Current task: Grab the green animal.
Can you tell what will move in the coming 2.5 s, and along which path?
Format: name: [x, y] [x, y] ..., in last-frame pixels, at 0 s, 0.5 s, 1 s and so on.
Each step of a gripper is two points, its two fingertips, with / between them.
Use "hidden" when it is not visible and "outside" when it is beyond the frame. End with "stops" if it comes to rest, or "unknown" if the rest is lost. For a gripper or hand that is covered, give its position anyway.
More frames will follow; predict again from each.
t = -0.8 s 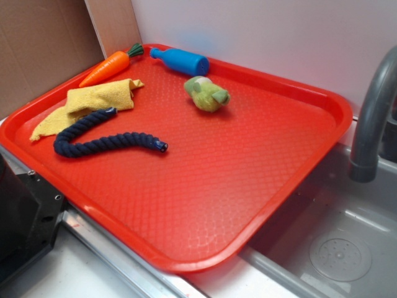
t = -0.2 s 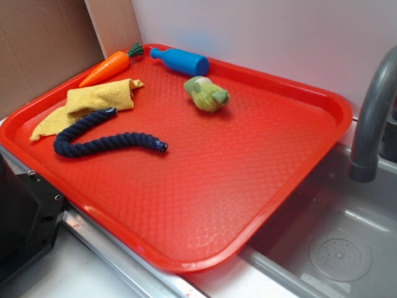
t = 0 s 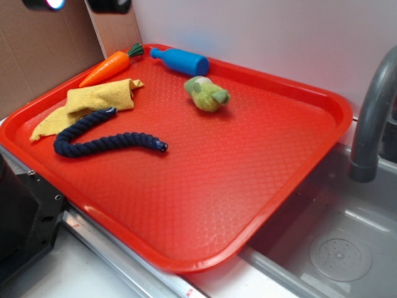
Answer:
green plush animal: [207, 94] [207, 94] [207, 94] [207, 94] [209, 95] [169, 70]
robot's right gripper: [67, 12]/[116, 13] [84, 23]/[138, 17] [104, 29]/[158, 23] [166, 67]/[214, 62] [196, 98]/[239, 98] [179, 79]/[211, 81]

